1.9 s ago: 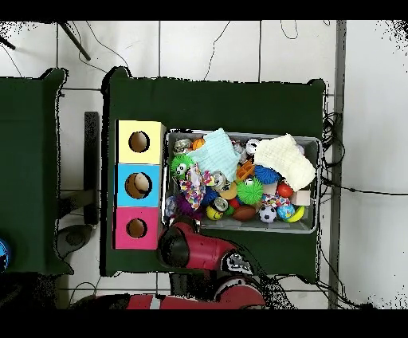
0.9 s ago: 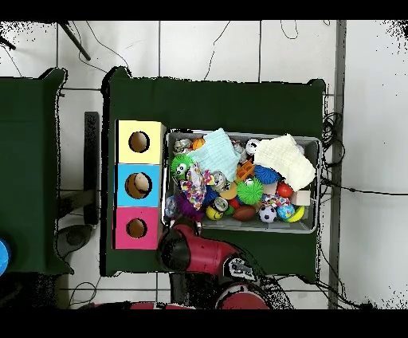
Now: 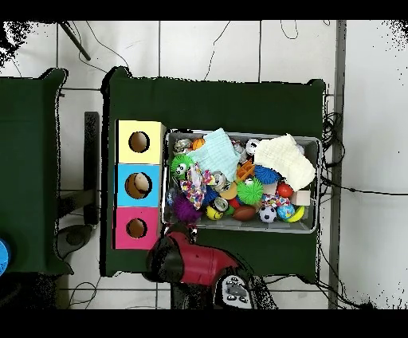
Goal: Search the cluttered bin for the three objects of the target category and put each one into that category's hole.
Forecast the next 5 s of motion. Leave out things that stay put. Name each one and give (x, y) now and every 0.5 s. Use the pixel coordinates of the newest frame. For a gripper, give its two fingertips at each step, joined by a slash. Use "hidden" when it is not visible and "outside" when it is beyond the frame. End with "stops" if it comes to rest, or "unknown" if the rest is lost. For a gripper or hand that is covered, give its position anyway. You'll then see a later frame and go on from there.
multicolored spotted cloth: (195, 185) (195, 185) (195, 185) (189, 188) (183, 188) stops
gripper: (186, 221)/(186, 221) (186, 223)/(186, 223) (186, 224)/(186, 224) (186, 223)/(186, 223) (185, 223)/(185, 223) (186, 225)/(186, 225) (187, 226)/(187, 226) (186, 231)/(186, 231) (185, 238)/(185, 238) stops

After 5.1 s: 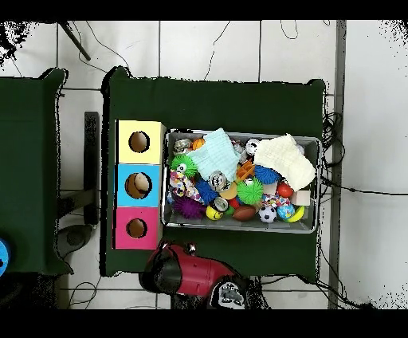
gripper: (185, 242)/(185, 242) (185, 245)/(185, 245) (187, 246)/(187, 246) (187, 250)/(187, 250) (187, 247)/(187, 247) (186, 245)/(186, 245) stops

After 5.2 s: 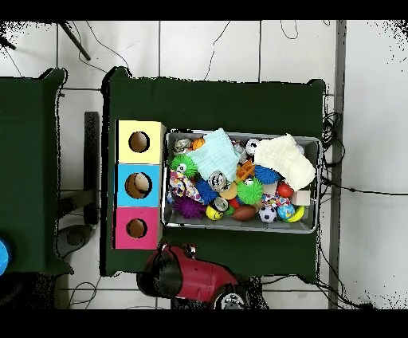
gripper: (184, 243)/(184, 243) (183, 239)/(183, 239) (180, 236)/(180, 236) (181, 229)/(181, 229) (182, 219)/(182, 219) (182, 211)/(182, 211) (181, 203)/(181, 203) (177, 198)/(177, 198) (179, 196)/(179, 196) (187, 192)/(187, 192) (187, 190)/(187, 190)

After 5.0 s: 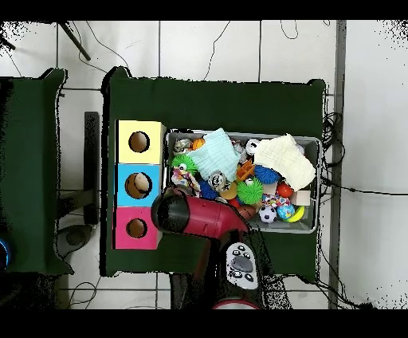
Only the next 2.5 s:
gripper: (187, 190)/(187, 190) (186, 190)/(186, 190) (182, 191)/(182, 191) (190, 195)/(190, 195) (203, 200)/(203, 200) (206, 194)/(206, 194)

